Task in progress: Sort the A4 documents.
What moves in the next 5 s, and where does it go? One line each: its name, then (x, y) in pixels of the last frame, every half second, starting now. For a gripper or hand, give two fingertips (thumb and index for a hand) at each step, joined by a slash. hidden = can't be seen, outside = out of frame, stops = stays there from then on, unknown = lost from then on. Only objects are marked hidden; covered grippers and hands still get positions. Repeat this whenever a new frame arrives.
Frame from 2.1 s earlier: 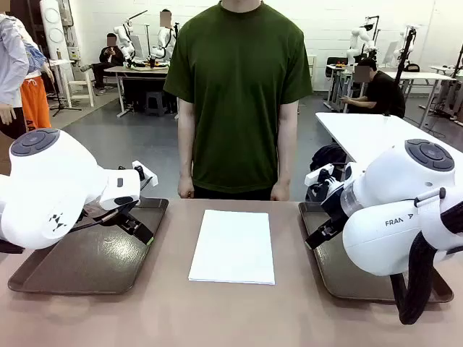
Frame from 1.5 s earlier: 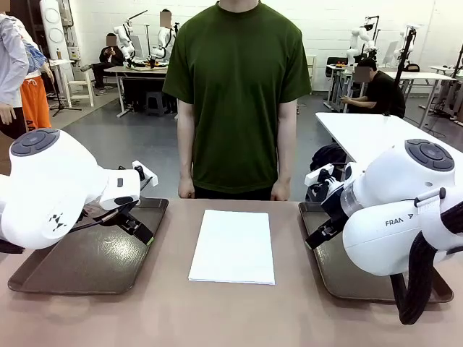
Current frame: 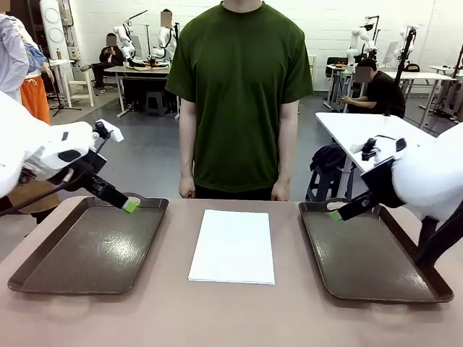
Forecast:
white A4 sheet: (234, 246) (234, 246) (234, 246) (234, 246) (234, 246) (234, 246) (226, 228) (213, 198) (214, 171) (220, 166) (227, 172)
hand on the left: (193, 197)/(189, 201) (193, 197)/(188, 201) (192, 197)/(188, 201) (194, 197)/(189, 201) (201, 192)/(196, 197) (212, 201)/(200, 205) (211, 204)/(193, 206) (196, 181)/(185, 184) (200, 163)/(190, 169) (200, 162)/(190, 166) (171, 174)/(156, 181)
hand on the right: (273, 200)/(278, 202) (273, 200)/(278, 202) (273, 200)/(278, 202) (272, 200)/(278, 202) (269, 198)/(274, 201) (263, 193)/(267, 196) (258, 183)/(260, 191) (254, 174)/(251, 190) (245, 168)/(239, 175) (248, 166)/(246, 171) (252, 167)/(255, 172)
robot's left gripper: (133, 209)/(114, 196) (117, 215)/(100, 201) (110, 210)/(93, 198) (110, 213)/(94, 200) (106, 213)/(90, 201) stops
robot's right gripper: (355, 206)/(334, 217) (375, 203)/(355, 210) stops

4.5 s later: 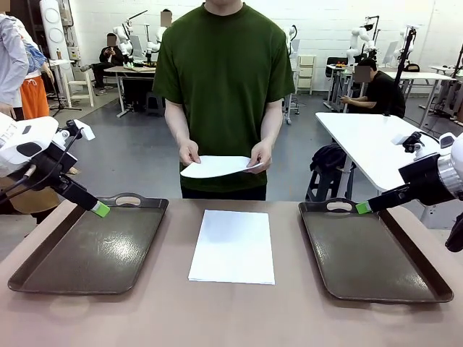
white A4 sheet: (220, 166) (227, 172) (234, 177) (236, 177) (237, 177) (237, 176) (233, 175) stops
hand on the left: (200, 162)/(190, 166) (171, 174)/(156, 181) (143, 186)/(121, 197) (147, 184)/(125, 194) (152, 182)/(130, 192) (153, 180)/(131, 191) (152, 180)/(130, 191) (154, 181)/(132, 193) stops
hand on the right: (248, 166)/(246, 171) (252, 167)/(255, 172) (256, 168)/(263, 172) (258, 168)/(266, 172) (260, 168)/(268, 172) (260, 168)/(269, 171) (257, 168)/(266, 171) stops
robot's left gripper: (106, 213)/(90, 200) (106, 213)/(90, 200) (106, 213)/(90, 200) (106, 213)/(90, 200) (126, 203)/(108, 201) (172, 183)/(159, 197) (192, 168)/(181, 185) (207, 163)/(199, 183) (215, 162)/(210, 184) (216, 167)/(214, 184) (215, 170)/(214, 179)

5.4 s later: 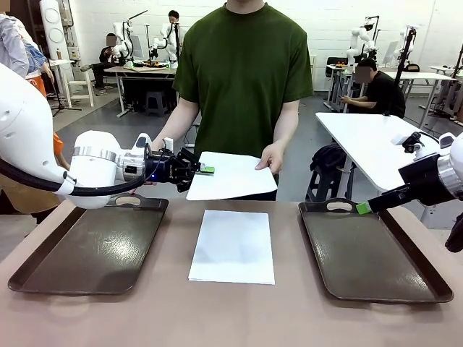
white A4 sheet: (231, 176) (231, 178) (229, 187) (222, 194) (217, 197) (195, 200) (156, 212) (133, 222) (117, 232) (106, 233) (107, 235)
hand on the right: (256, 168)/(265, 172) (258, 167)/(267, 172) (264, 174)/(272, 179) (274, 191)/(278, 194) (276, 198)/(281, 201) (272, 200)/(277, 202) (274, 200)/(279, 202) (273, 200)/(278, 202) (273, 200)/(278, 202) (276, 195)/(280, 199) (298, 175)/(297, 181)
robot's left gripper: (215, 173)/(215, 176) (215, 175)/(215, 175) (215, 175)/(215, 175) (215, 175)/(215, 175) (215, 175)/(215, 175) (188, 177)/(188, 177) (158, 190)/(158, 190) (126, 202)/(126, 202) (107, 216)/(107, 217) (99, 217)/(99, 217) (97, 220)/(96, 221)

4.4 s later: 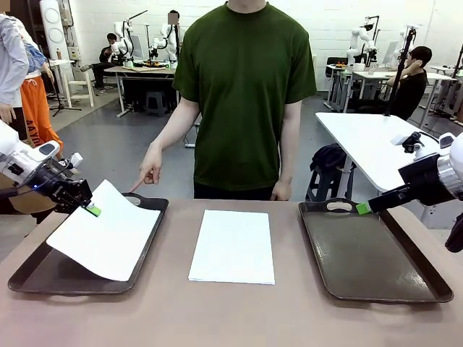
hand on the left: (156, 183)/(130, 192) (157, 183)/(130, 192) (157, 184)/(130, 192) (157, 184)/(130, 192) (171, 190)/(154, 195) (186, 195)/(179, 197) (193, 197)/(188, 198) (196, 197)/(192, 199) stops
hand on the right: (272, 200)/(277, 202) (294, 179)/(294, 184) (316, 158)/(310, 166) (323, 157)/(313, 166) (299, 176)/(296, 182) (275, 196)/(280, 199) (272, 200)/(277, 202) stops
robot's left gripper: (99, 215)/(99, 215) (100, 219)/(97, 221) (96, 216)/(86, 223) (93, 212)/(74, 221) (94, 210)/(70, 222) (94, 210)/(70, 222) (94, 210)/(70, 222) (94, 210)/(70, 222) (106, 184)/(87, 190) (112, 163)/(103, 160) (111, 180)/(104, 173)

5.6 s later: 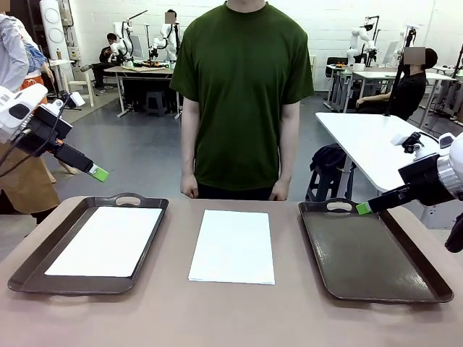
white A4 sheet: (234, 247) (234, 247) (234, 247) (233, 246) (229, 229) (220, 189) (218, 178) (221, 178) (225, 181) (223, 181) (221, 182)
hand on the left: (197, 197)/(192, 199) (189, 184)/(184, 187) (197, 188)/(188, 192) (211, 213)/(198, 217) (201, 198)/(195, 204) (196, 172)/(189, 177) (198, 166)/(189, 171) stops
hand on the right: (270, 199)/(276, 202) (274, 181)/(280, 185) (273, 184)/(282, 191) (257, 210)/(273, 221) (253, 200)/(267, 209) (244, 177)/(254, 182) (245, 171)/(253, 174) (260, 173)/(267, 177) (283, 178)/(287, 183) (299, 183)/(308, 189) (316, 189)/(330, 194)

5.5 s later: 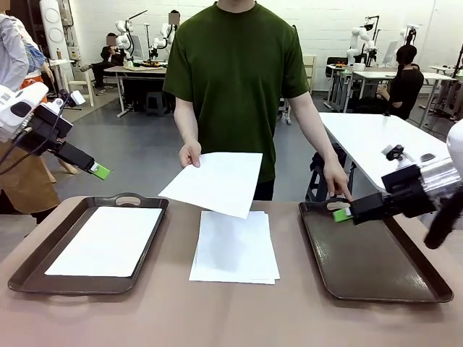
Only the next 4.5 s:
white A4 sheet: (219, 182) (219, 180) (220, 180) (222, 181) (223, 181) (223, 181) (223, 181) (224, 181) (220, 191) (240, 206)
hand on the left: (198, 166)/(190, 169) (199, 165)/(190, 169) (199, 165)/(191, 169) (200, 166)/(191, 170) (201, 166)/(192, 170) (202, 166)/(192, 170) (202, 166)/(192, 170) (202, 166)/(192, 170) (194, 169)/(186, 177) (208, 192)/(207, 197)
robot's right gripper: (355, 219)/(338, 217) (299, 230)/(286, 207) (267, 215)/(257, 190) (259, 207)/(251, 179) (250, 195)/(245, 166) (242, 190)/(240, 172) (243, 182)/(243, 179) stops

